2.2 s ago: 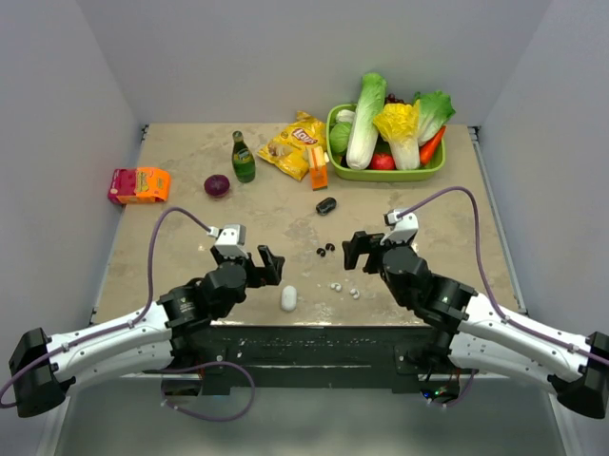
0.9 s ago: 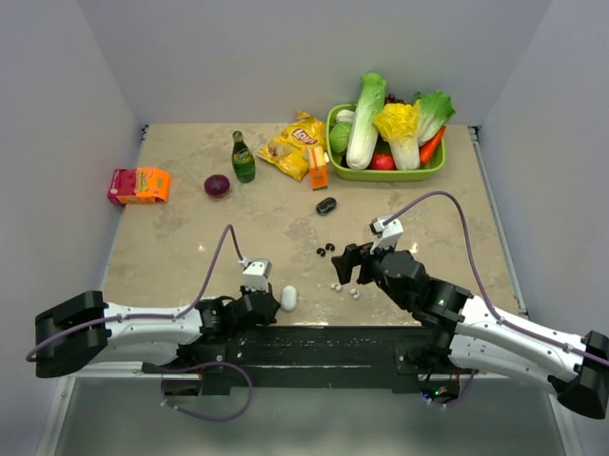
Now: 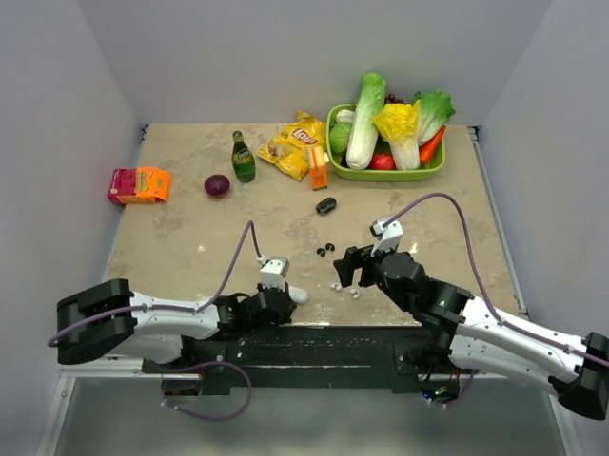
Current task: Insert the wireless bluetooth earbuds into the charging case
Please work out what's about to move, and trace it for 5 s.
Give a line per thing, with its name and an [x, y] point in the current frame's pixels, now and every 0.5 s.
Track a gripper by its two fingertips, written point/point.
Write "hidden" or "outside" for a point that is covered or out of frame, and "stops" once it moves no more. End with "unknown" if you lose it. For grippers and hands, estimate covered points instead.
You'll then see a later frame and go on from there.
white charging case: [296, 294] [297, 294] [297, 294] hidden hidden hidden hidden hidden hidden [292, 278] [302, 282]
robot's left gripper: [295, 303]/[295, 303] [296, 300]/[297, 300] [271, 296]/[302, 302] [280, 292]/[312, 298] [278, 293]/[310, 299] [280, 292]/[311, 298] [283, 294]/[311, 299] [283, 295]/[309, 299] [278, 288]/[303, 293] [285, 264]/[304, 284] [297, 268]/[312, 295]
robot's right gripper: [334, 262]/[362, 252] [334, 263]/[363, 254] [336, 266]/[364, 256] [337, 266]/[366, 255] [337, 266]/[366, 255] [337, 266]/[366, 256] [338, 266]/[367, 256] [339, 266]/[368, 256] [337, 262]/[366, 252] [317, 248]/[346, 233] [306, 269]/[331, 250]

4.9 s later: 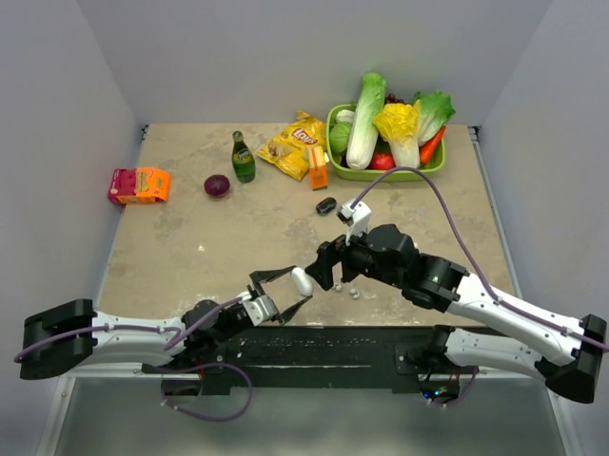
robot's right gripper: [306, 269]/[332, 250] [299, 280]/[321, 260] [301, 281]/[323, 262] [305, 277]/[329, 259] [310, 271]/[332, 255] [303, 273]/[320, 261] [307, 270]/[323, 259] [304, 268]/[317, 258] [302, 269]/[312, 261] [304, 272]/[310, 267] [312, 270]/[312, 269]

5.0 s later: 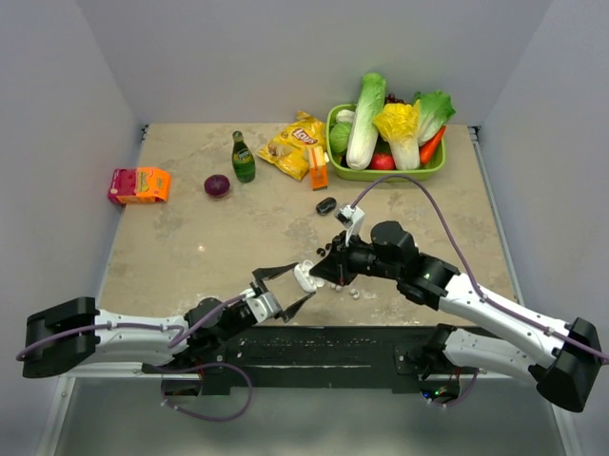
white charging case: [306, 276] [319, 258] [321, 274] [317, 283] [313, 286] [312, 287] [313, 287] [312, 283] [298, 280] [300, 284] [305, 285]
robot's left gripper: [299, 264]/[314, 290] [297, 267]/[316, 295] [308, 273]/[315, 302] [315, 277]/[319, 307] [317, 281]/[320, 304] [317, 280]/[320, 303] [319, 286]/[320, 298] [315, 284]/[317, 293] [301, 279]/[303, 288] [303, 284]/[305, 293] [310, 285]/[311, 294]
robot's right gripper: [313, 269]/[313, 268] [325, 250]/[326, 249] [322, 268]/[323, 267] [318, 275]/[319, 273] [315, 276]/[316, 275] [314, 277]/[315, 276] [315, 278]/[315, 277] [316, 263]/[336, 240] [322, 270]/[343, 249] [306, 286]/[320, 257] [304, 290]/[314, 266]

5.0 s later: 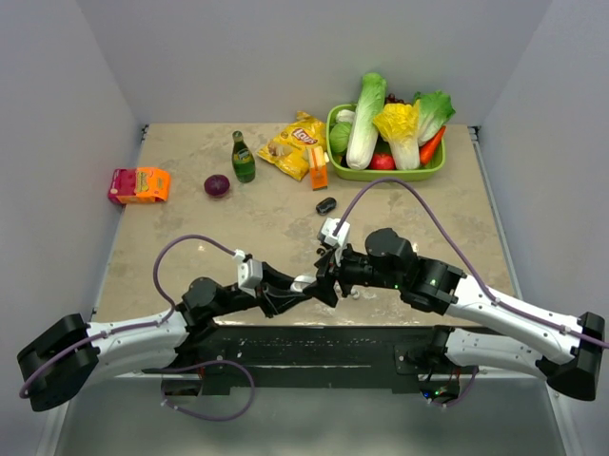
robot's left gripper: [309, 285]/[311, 294] [310, 286]/[312, 295] [311, 289]/[312, 298] [310, 279]/[315, 306] [314, 278]/[318, 303] [315, 285]/[317, 301] [314, 283]/[316, 301] [314, 282]/[316, 298] [315, 288]/[316, 297] [315, 287]/[316, 297] [296, 278]/[299, 288]
robot's right gripper: [304, 290]/[314, 266] [307, 283]/[313, 269] [310, 278]/[310, 277] [309, 274]/[310, 273] [311, 277]/[312, 276] [314, 275]/[314, 274] [315, 275]/[316, 274] [315, 276]/[315, 275] [315, 277]/[316, 276] [312, 282]/[320, 267] [339, 243]/[365, 230]

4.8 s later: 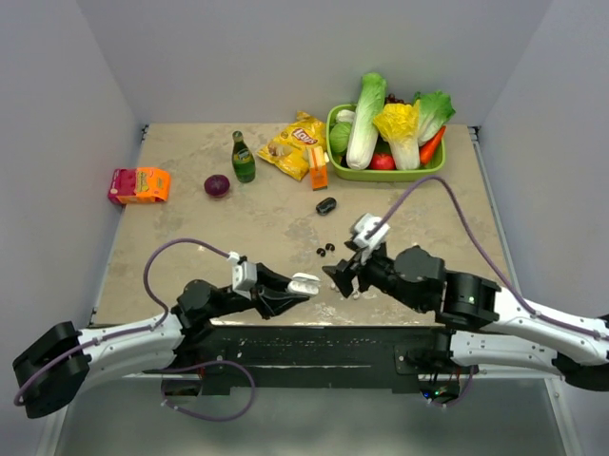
white charging case: [304, 284] [281, 271] [277, 269] [279, 268] [281, 268] [285, 269] [286, 269] [286, 270] [291, 278] [300, 284] [311, 287]
white earbud: [354, 294] [354, 294] hidden [354, 294] hidden hidden hidden hidden [334, 269] [331, 281] [325, 292]
robot's left gripper: [307, 285]/[309, 295] [287, 270]/[289, 280] [283, 268]/[285, 279] [288, 268]/[290, 278] [288, 268]/[291, 278] [291, 269]/[293, 279] [292, 269]/[294, 279] [292, 269]/[294, 279] [298, 277]/[299, 287] [305, 284]/[305, 295] [317, 289]/[316, 299]
robot's right gripper: [323, 266]/[343, 243] [344, 264]/[366, 258] [349, 281]/[366, 280] [355, 289]/[368, 291] [354, 289]/[365, 290] [350, 290]/[357, 290] [349, 289]/[353, 289] [352, 282]/[352, 282] [340, 257]/[340, 257] [333, 279]/[333, 278] [326, 290]/[326, 290]

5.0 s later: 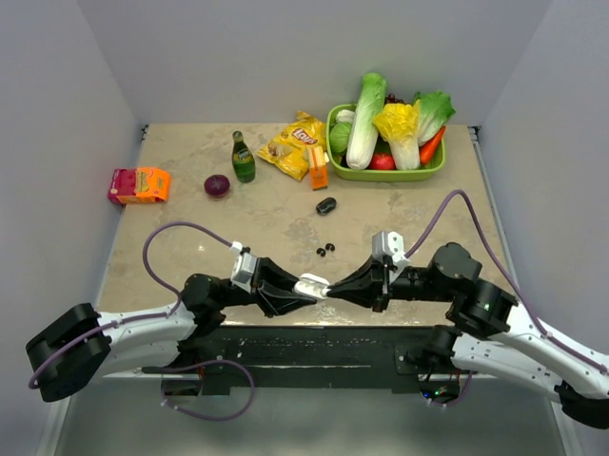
white charging case: [311, 287] [310, 288] [308, 288] [307, 285] [306, 280] [295, 285] [288, 289] stops
white earbud: [324, 292] [321, 291] [317, 290] [314, 289] [313, 285] [303, 289] [296, 292] stops
robot's left gripper: [317, 289]/[316, 299] [316, 290]/[315, 301] [315, 289]/[314, 300] [313, 288]/[312, 299] [312, 282]/[312, 293] [302, 282]/[302, 294] [294, 288]/[294, 299] stops
robot's right gripper: [326, 290]/[326, 290] [320, 292]/[320, 292] [319, 287]/[319, 286] [315, 288]/[315, 288] [315, 292]/[319, 277] [341, 262]/[353, 251] [338, 284]/[347, 280] [336, 280]/[347, 277] [336, 282]/[346, 280] [335, 285]/[345, 282] [331, 287]/[340, 284]

